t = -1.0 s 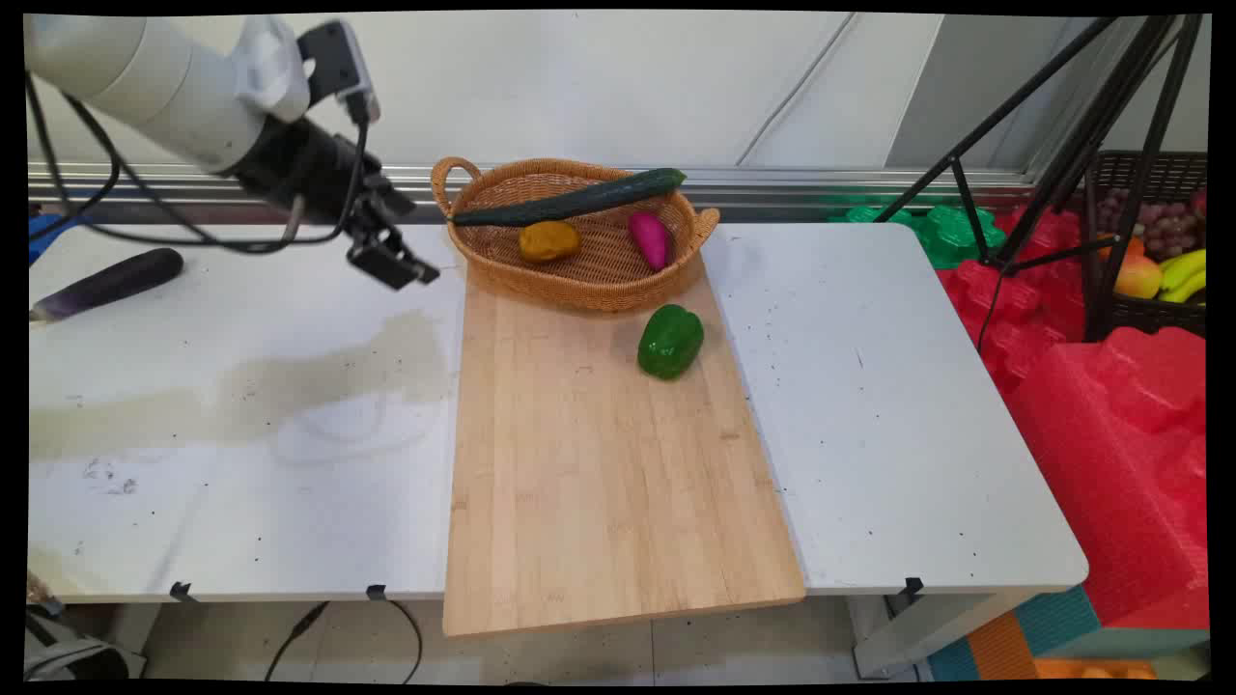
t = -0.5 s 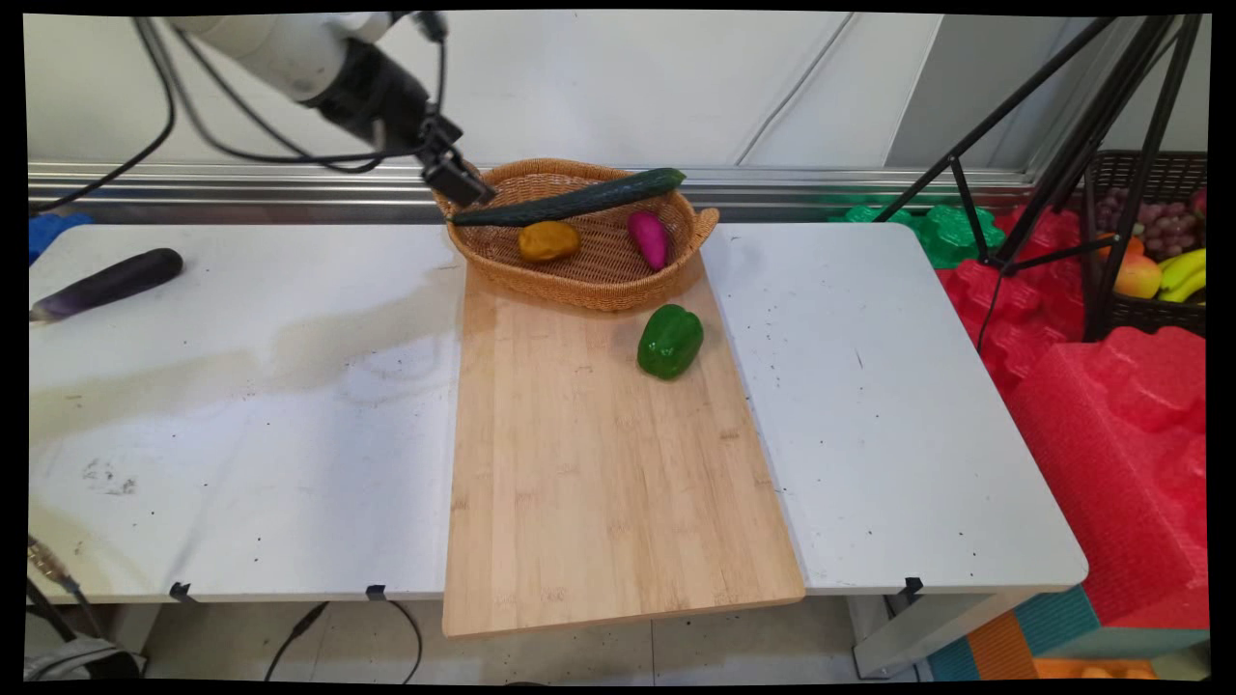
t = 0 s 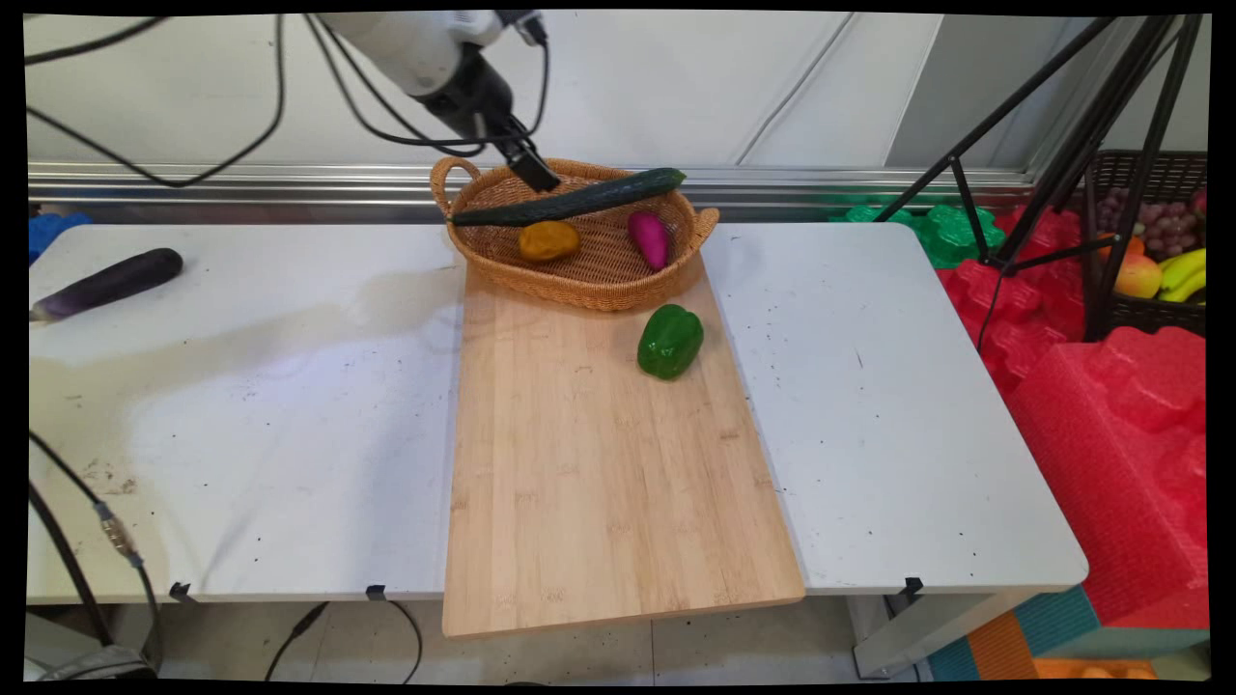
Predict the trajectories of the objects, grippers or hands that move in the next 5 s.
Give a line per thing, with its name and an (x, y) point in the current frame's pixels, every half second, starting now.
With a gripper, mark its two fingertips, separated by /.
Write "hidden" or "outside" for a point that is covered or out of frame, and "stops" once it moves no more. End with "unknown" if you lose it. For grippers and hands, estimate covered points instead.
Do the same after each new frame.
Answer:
dark green cucumber: (572, 201) (572, 201) (572, 201) (571, 199) (569, 179) (559, 153) (545, 193) (541, 265) (545, 319) (554, 353) (566, 367)
black robot gripper: (545, 191)/(558, 181) (581, 206)/(578, 189) (587, 210)/(582, 191) (591, 213)/(585, 192) (586, 193)/(581, 171) (576, 171)/(570, 149) (552, 219)/(553, 194) (541, 291)/(546, 264) (544, 344)/(550, 317) (552, 377)/(560, 350) (556, 392)/(568, 359)

